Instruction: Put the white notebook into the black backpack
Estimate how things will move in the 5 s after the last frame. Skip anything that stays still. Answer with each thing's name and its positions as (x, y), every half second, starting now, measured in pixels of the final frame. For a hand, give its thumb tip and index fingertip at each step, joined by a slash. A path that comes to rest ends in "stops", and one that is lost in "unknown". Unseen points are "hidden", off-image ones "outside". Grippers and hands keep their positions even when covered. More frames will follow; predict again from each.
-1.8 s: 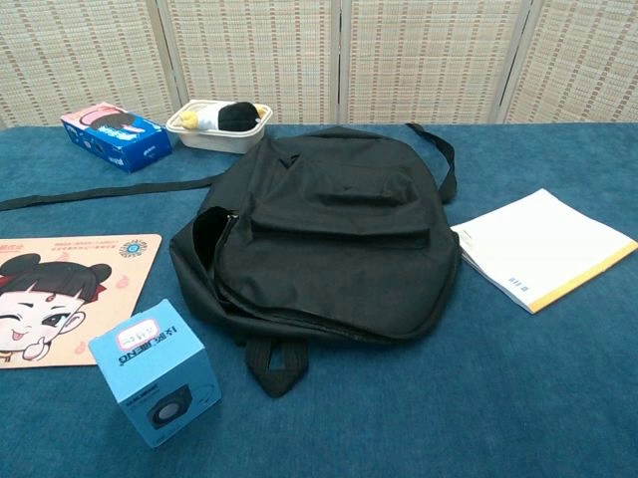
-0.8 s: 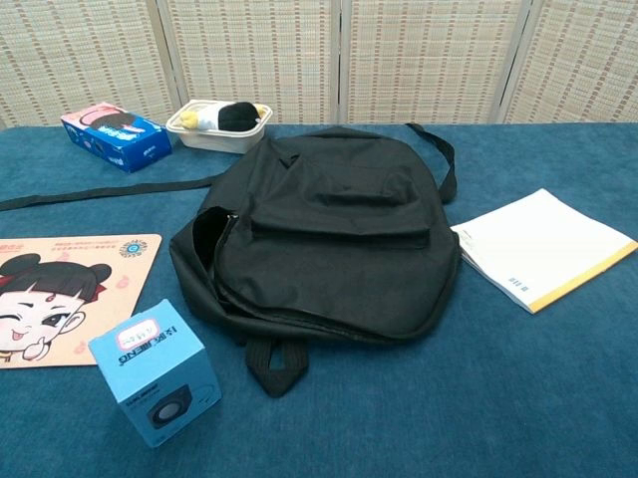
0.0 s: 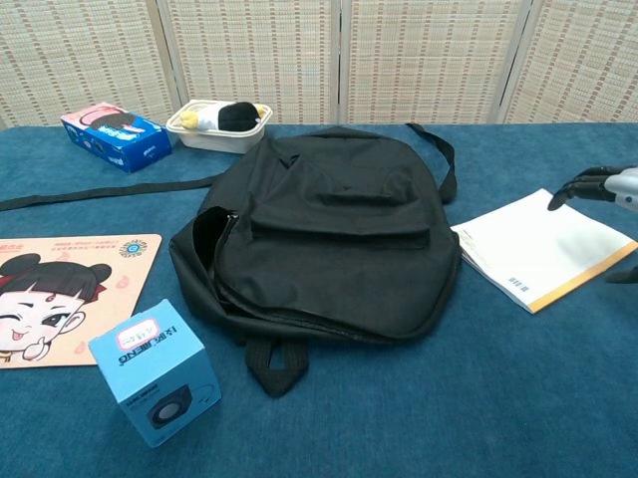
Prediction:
white notebook with yellow spine: (543, 247) (543, 247) (543, 246) (537, 244) (514, 233) (496, 221) (496, 218) (503, 208) (523, 170) (587, 92) (628, 59)
left robot hand: outside outside outside outside outside outside outside outside outside (23, 151)/(84, 78) (124, 203)/(190, 137)
right robot hand: (606, 280)/(549, 208) (585, 295)/(529, 228) (579, 292)/(524, 226) (570, 284)/(517, 222) (550, 256)/(506, 208) (528, 232)/(502, 210) (527, 233)/(524, 221) (536, 215)/(538, 204) (568, 169)/(577, 156) outside outside

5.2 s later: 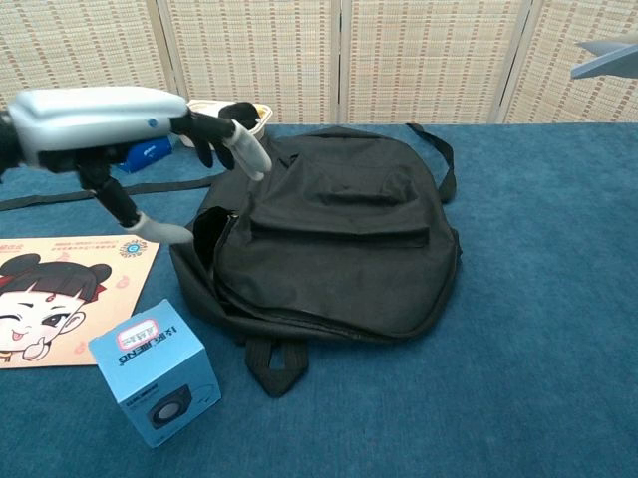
white notebook with yellow spine: (634, 58) (634, 72) (634, 80) (634, 83) (634, 82) (626, 78) (603, 80) (543, 85) (447, 132) (346, 186) (329, 207)
black backpack: (321, 239) (321, 239) (321, 239) (321, 239) (321, 239) (319, 237) (316, 233) (319, 207) (319, 205) stops
left robot hand: (191, 237)/(260, 177) (249, 280)/(315, 222) (241, 293)/(298, 239) (246, 283)/(282, 241) (253, 263)/(264, 244) (263, 212)/(264, 202) (272, 134)/(269, 121) (268, 104)/(261, 96) (271, 104)/(263, 96) (271, 104)/(263, 96) (264, 102)/(257, 94)
right robot hand: outside outside outside outside outside outside outside outside (539, 111)/(561, 85) (432, 170)/(429, 151) (374, 206)/(372, 192)

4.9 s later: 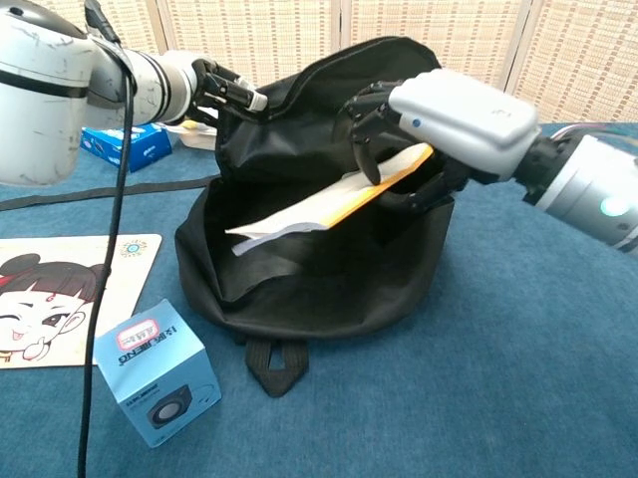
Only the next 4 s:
white notebook with yellow spine: (333, 201) (315, 232) (326, 220) (318, 217) (312, 218) (317, 226) hidden hidden hidden
black backpack: (319, 202) (318, 201) (318, 198) (318, 195) (317, 194) (316, 196) (320, 223) (322, 230) (322, 230)
left robot hand: (265, 103)/(258, 95) (259, 100)/(252, 92) (255, 98)/(248, 90) (251, 98)/(245, 90) (249, 99)/(243, 91) (241, 97)/(236, 88) (235, 82)/(236, 66) (166, 74)/(172, 42) (46, 95)/(69, 47)
right robot hand: (378, 198)/(376, 183) (360, 239)/(359, 225) (360, 231)/(360, 218) (344, 233)/(344, 220) (325, 240)/(319, 226) (332, 253)/(293, 163) (423, 235)/(350, 109) (547, 199)/(491, 66) (636, 204)/(631, 70)

